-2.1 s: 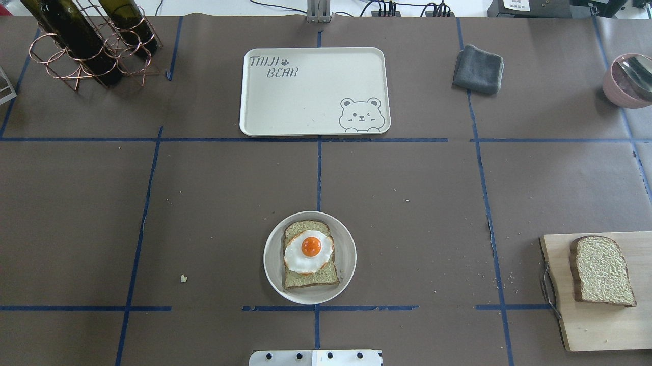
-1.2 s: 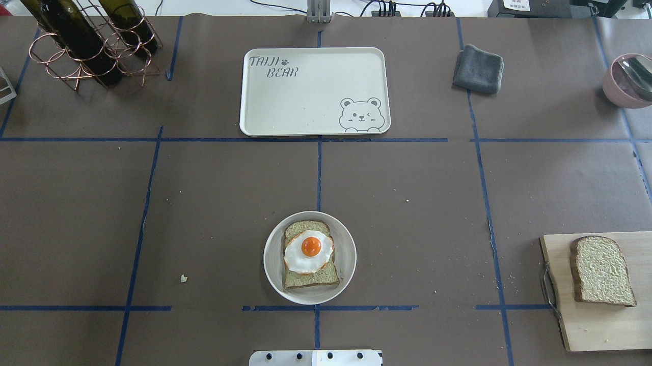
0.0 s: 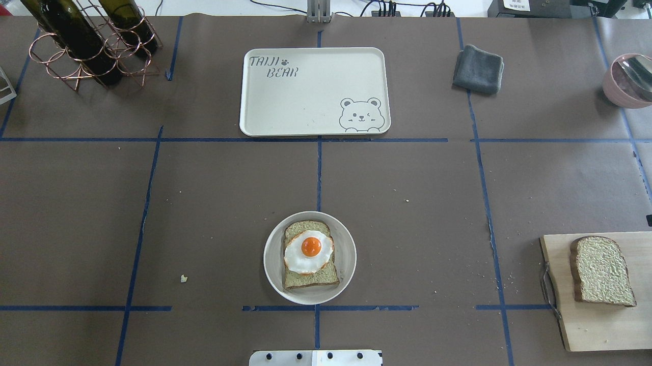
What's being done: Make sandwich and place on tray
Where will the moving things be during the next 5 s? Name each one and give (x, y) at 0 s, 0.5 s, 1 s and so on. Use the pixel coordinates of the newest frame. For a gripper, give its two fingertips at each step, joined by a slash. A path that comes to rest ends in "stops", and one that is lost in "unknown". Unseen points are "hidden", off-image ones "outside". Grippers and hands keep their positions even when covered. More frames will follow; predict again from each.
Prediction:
plain bread slice: (603, 270) (603, 270) (603, 270) (603, 270) (602, 270) (601, 270) (597, 270) (589, 268) (580, 264) (549, 245) (469, 218)
robot's right gripper: (650, 220)/outside (637, 247)/outside (614, 254)/(635, 252) (612, 259)/(628, 257) (613, 261)/(628, 258) (613, 262)/(627, 260) (617, 260)/(618, 260) (611, 259)/(611, 259) (606, 253)/(606, 253) (576, 231)/(576, 231) (490, 194)/(490, 194)

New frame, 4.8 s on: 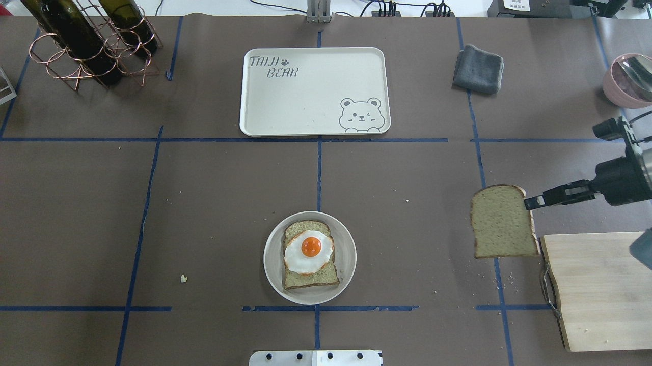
plain bread slice: (503, 222) (399, 211) (336, 234) (308, 249) stops
robot's left gripper: outside outside outside outside outside outside outside outside outside outside (18, 131)/(46, 143)
robot's right gripper: (524, 205)/(524, 205) (422, 187)/(422, 187) (342, 221)/(342, 221) (321, 235)/(321, 235) (326, 234)/(327, 234) (332, 236)/(333, 236) (329, 236)/(341, 236) (352, 201)/(386, 204) (443, 161)/(476, 157) (588, 156)/(618, 145) outside

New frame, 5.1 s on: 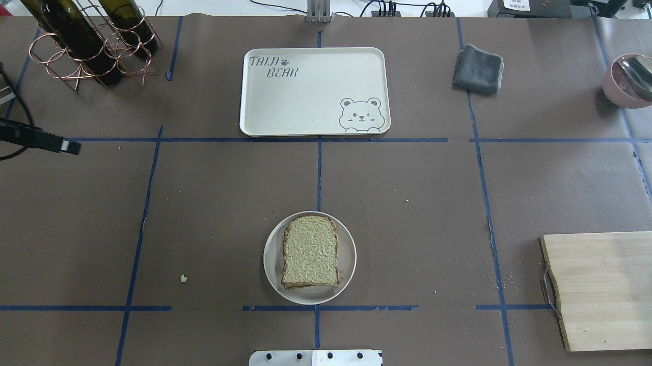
plain bread slice: (310, 251) (310, 251) (310, 251) (310, 251) (310, 251) (319, 235) (314, 200) (304, 143) (314, 92) (322, 69) (323, 70)
round white plate: (310, 257) (310, 257) (310, 257) (310, 257) (310, 257) (313, 252) (307, 221) (299, 165) (308, 112) (316, 88) (316, 88)
bread slice with egg topping: (310, 255) (310, 255) (310, 255) (310, 255) (310, 255) (315, 250) (309, 218) (301, 163) (310, 111) (318, 87) (318, 87)
fried egg: hidden hidden hidden hidden hidden (314, 241) (306, 211) (298, 155) (308, 104) (317, 80) (317, 80)
robot's left gripper: (46, 138)/(74, 148) (178, 181)/(211, 183) (243, 218)/(267, 219) (265, 242)/(280, 241) (267, 246)/(277, 245) (273, 245)/(274, 245) (267, 225)/(269, 225) (256, 165)/(257, 165) (270, 112)/(271, 112) (280, 92)/(281, 91) (277, 89)/(284, 87)

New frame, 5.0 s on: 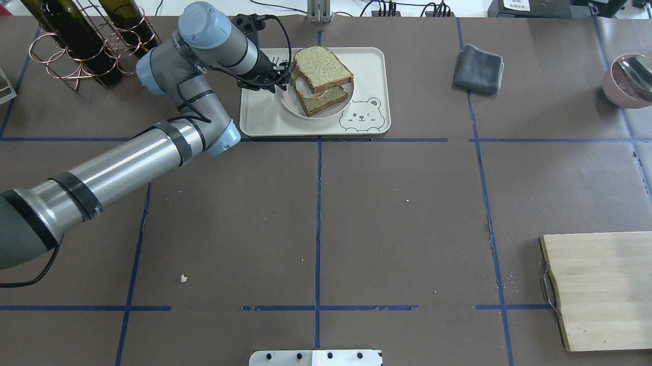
robot's left gripper: (278, 89)/(284, 88) (244, 81)/(276, 76) (169, 98)/(205, 100) (37, 97)/(75, 110) outside outside outside stops

